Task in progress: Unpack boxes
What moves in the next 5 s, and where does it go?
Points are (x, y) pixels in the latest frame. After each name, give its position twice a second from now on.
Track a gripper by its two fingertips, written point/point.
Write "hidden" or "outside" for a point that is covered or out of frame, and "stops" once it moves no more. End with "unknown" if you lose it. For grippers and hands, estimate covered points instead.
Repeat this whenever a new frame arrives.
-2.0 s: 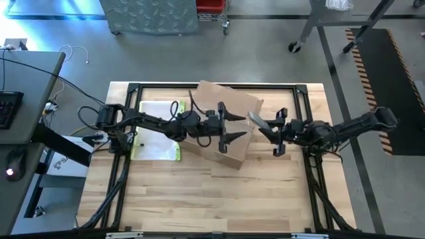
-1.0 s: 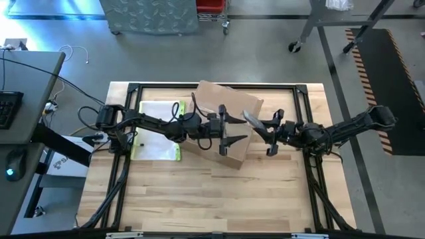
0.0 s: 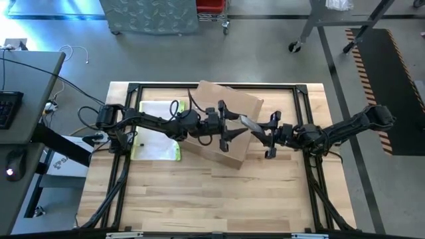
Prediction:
grey utility knife: (251, 124) (248, 123) (245, 125) (244, 126) (243, 125) (242, 127) (243, 126) (249, 122) (250, 129) (246, 133) (244, 130)
robot's left gripper: (247, 118)/(248, 128) (247, 118)/(248, 128) (247, 120)/(248, 128) (248, 123)/(248, 130) (248, 123)/(248, 128) (249, 123)/(249, 125) (248, 120)/(249, 122) (238, 112)/(240, 121) (232, 116)/(234, 125) (246, 127)/(245, 137) (249, 128)/(249, 130)
robot's right gripper: (251, 131)/(252, 125) (248, 129)/(249, 124) (244, 130)/(246, 124) (242, 131)/(245, 123) (249, 129)/(255, 114) (242, 137)/(246, 123) (239, 125)/(243, 119) (245, 124)/(246, 122) (247, 131)/(247, 129) (242, 137)/(243, 134) (240, 136)/(240, 133)

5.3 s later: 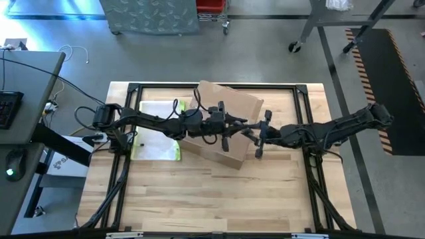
grey utility knife: (243, 127) (240, 117) (246, 115) (255, 115) (270, 118) (270, 128) (269, 127) (269, 126) (267, 124) (264, 127) (266, 130)
robot's left gripper: (247, 120)/(248, 122) (240, 106)/(241, 108) (239, 105)/(240, 106) (239, 105)/(241, 108) (226, 108)/(229, 114) (222, 146)/(221, 152) (224, 152)/(222, 159) (224, 152)/(223, 158) (225, 151)/(223, 158) (225, 144)/(224, 151) (226, 139)/(226, 146)
robot's right gripper: (241, 133)/(242, 128) (243, 127)/(249, 114) (235, 118)/(240, 109) (238, 115)/(241, 110) (273, 128)/(275, 124) (275, 135)/(277, 131) (272, 133)/(274, 129) (274, 132)/(276, 128) (271, 129)/(273, 125) (271, 134)/(271, 129) (273, 138)/(273, 133)

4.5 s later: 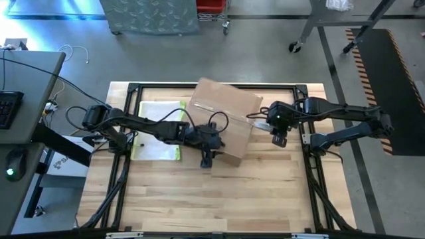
cardboard box: (221, 121) (225, 120) (228, 118) (230, 118) (231, 118) (234, 118) (234, 118) (234, 119) (234, 120) stops
grey utility knife: (264, 127) (266, 130) (268, 133) (273, 132) (277, 131) (276, 133) (276, 135) (275, 134) (273, 135) (272, 140) (274, 146)
robot's left gripper: (225, 144)/(224, 151) (226, 139)/(226, 146) (229, 144)/(228, 152) (231, 145)/(230, 152) (235, 147)/(235, 154) (238, 148)/(238, 155) (240, 147)/(240, 154) (241, 147)/(242, 154) (245, 146)/(246, 153) (245, 138)/(246, 145) (244, 133)/(246, 139)
robot's right gripper: (271, 134)/(271, 129) (273, 138)/(273, 133) (276, 138)/(276, 133) (283, 137)/(284, 132) (287, 141)/(289, 137) (283, 144)/(286, 140) (285, 145)/(287, 140) (283, 143)/(285, 139) (281, 145)/(282, 141) (283, 153)/(283, 148) (280, 156)/(281, 152)

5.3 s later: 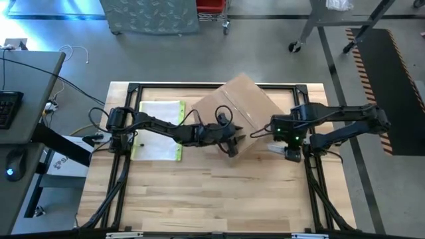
cardboard box: (237, 119) (237, 119) (235, 118) (233, 118) (234, 122) (237, 126) (241, 129) (238, 134) (244, 143) (242, 141) (229, 131)
grey utility knife: (278, 149) (269, 138) (264, 132) (267, 122) (270, 124) (271, 135) (271, 146) (267, 129) (266, 121) (264, 141) (261, 137)
robot's left gripper: (243, 128)/(245, 134) (224, 105)/(227, 110) (202, 80)/(202, 80) (199, 104)/(199, 104) (206, 148)/(206, 148) (218, 128)/(218, 128) (217, 111)/(217, 111) (205, 131)/(205, 131) (220, 146)/(220, 146) (225, 117)/(225, 117) (197, 103)/(197, 103)
robot's right gripper: (289, 158)/(289, 153) (276, 144)/(276, 139) (262, 135)/(265, 132) (262, 127)/(265, 124) (264, 108)/(268, 105) (259, 122)/(260, 117) (271, 158)/(271, 153) (268, 129)/(271, 125) (267, 121)/(269, 116) (265, 150)/(265, 145) (261, 126)/(264, 121)

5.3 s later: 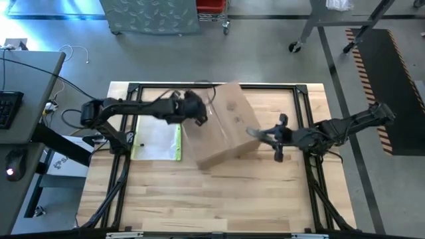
cardboard box: (221, 125) (226, 139) stops
grey utility knife: (258, 135) (250, 143) (247, 148) (245, 151) (244, 148) (243, 146) (241, 135) (240, 130) (246, 128) (256, 125) (259, 124)
robot's left gripper: (194, 107)/(194, 107) (229, 130)/(229, 132) (246, 144)/(244, 157) (246, 147)/(243, 161) (247, 142)/(245, 156) (246, 147)/(245, 154) (243, 131)/(243, 137) (243, 127)/(244, 133) (239, 121)/(241, 133) (235, 113)/(237, 120) (219, 100)/(220, 101)
robot's right gripper: (259, 139)/(260, 133) (248, 147)/(248, 141) (242, 156)/(241, 149) (246, 151)/(246, 144) (241, 154)/(241, 148) (241, 154)/(240, 147) (241, 143)/(243, 131) (235, 139)/(238, 128) (246, 128)/(249, 123) (261, 127)/(263, 123) (256, 128)/(258, 124)

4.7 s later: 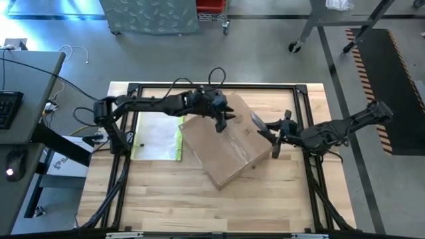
cardboard box: (226, 139) (225, 138) (224, 136) (224, 134) (226, 128) stops
grey utility knife: (260, 123) (259, 125) (259, 126) (260, 127) (270, 129) (274, 137) (272, 141) (274, 148) (269, 144) (271, 142) (273, 139)
robot's left gripper: (234, 110)/(235, 115) (206, 92)/(206, 93) (228, 100)/(228, 100) (220, 93)/(220, 93) (212, 90)/(212, 90) (219, 132)/(219, 132) (220, 142)/(220, 144) (225, 142)/(225, 150) (222, 157)/(222, 163) (219, 161)/(219, 167) (220, 157)/(220, 163)
robot's right gripper: (258, 130)/(259, 125) (262, 124)/(264, 120) (261, 131)/(263, 126) (257, 135)/(258, 131) (275, 139)/(277, 135) (282, 151)/(285, 147) (282, 150)/(284, 146) (286, 159)/(288, 155) (276, 152)/(279, 148) (284, 148)/(287, 144) (283, 147)/(285, 143)

